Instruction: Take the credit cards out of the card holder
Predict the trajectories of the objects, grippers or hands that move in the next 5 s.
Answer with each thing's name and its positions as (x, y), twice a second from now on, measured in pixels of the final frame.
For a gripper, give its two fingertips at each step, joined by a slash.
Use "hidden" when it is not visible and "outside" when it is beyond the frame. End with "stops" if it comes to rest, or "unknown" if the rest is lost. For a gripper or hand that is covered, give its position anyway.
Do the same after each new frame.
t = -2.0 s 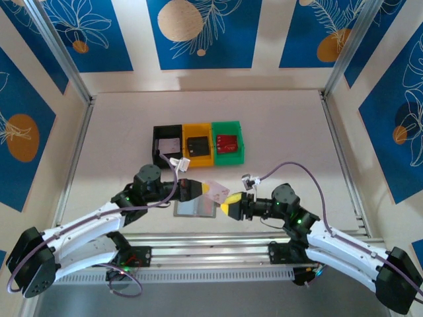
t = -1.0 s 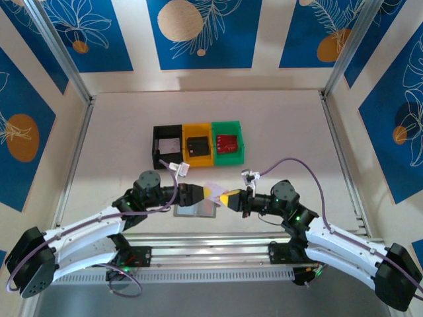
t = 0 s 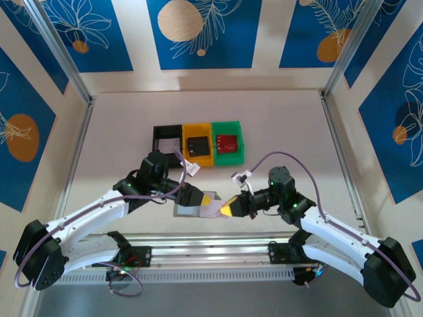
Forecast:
pale pink credit card: (213, 209) (212, 208) (209, 202) (200, 178) (183, 163) (169, 149) (169, 145) stops
robot's left gripper: (208, 201)/(210, 202) (209, 203)/(210, 203) (208, 201)/(208, 202) (195, 175)/(195, 175) (179, 159)/(179, 159) (164, 146)/(164, 146) (163, 138)/(163, 138) (167, 136)/(167, 136) (169, 138)/(169, 138) stops
robot's right gripper: (221, 210)/(221, 210) (221, 208)/(221, 208) (221, 207)/(221, 204) (232, 187)/(238, 183) (252, 169)/(268, 166) (265, 175)/(287, 175) (269, 177)/(292, 178) stops

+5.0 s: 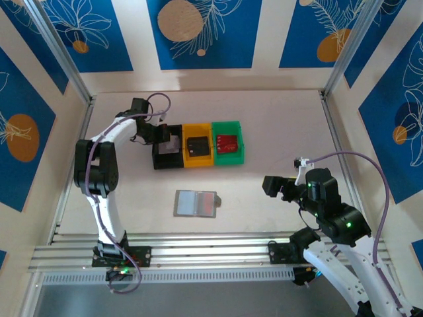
robot's left gripper: (170, 140)/(170, 140) (169, 140)/(169, 140) (169, 139)/(169, 139) (170, 142)/(170, 142) (169, 142)/(171, 141) (168, 140)/(171, 139) (165, 137)/(169, 136) (160, 122)/(164, 121) (153, 116)/(160, 113) (165, 157)/(184, 156) (169, 175)/(189, 174)
robot's right gripper: (266, 177)/(289, 178) (266, 177)/(289, 178) (266, 177)/(289, 178) (266, 177)/(289, 178) (266, 177)/(289, 178) (266, 177)/(289, 178) (266, 177)/(289, 178) (266, 177)/(289, 178) (266, 177)/(288, 178) (259, 179)/(281, 179) (234, 195)/(256, 191)

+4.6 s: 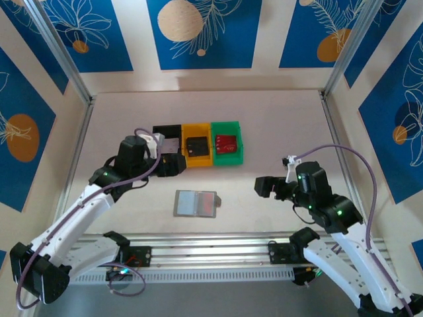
robot's left gripper: (166, 162)/(185, 161) (167, 179)/(188, 177) (158, 197)/(179, 192) (156, 202)/(177, 197) (154, 206)/(176, 201) (155, 206)/(178, 203) stops
robot's right gripper: (257, 180)/(279, 180) (228, 199)/(250, 194) (215, 202)/(235, 200) (206, 203)/(220, 203) (203, 203)/(214, 203) stops

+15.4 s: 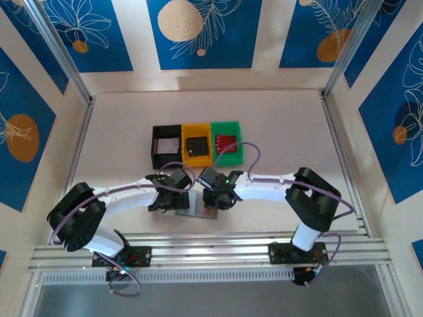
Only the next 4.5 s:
robot's right gripper: (209, 204)/(213, 204) (209, 203)/(212, 203) (209, 203)/(212, 203) (209, 203)/(211, 203) (209, 202)/(211, 202) (208, 202)/(210, 202) (206, 202)/(209, 202) (197, 201)/(201, 201) (194, 201)/(202, 201) (192, 201)/(201, 201)

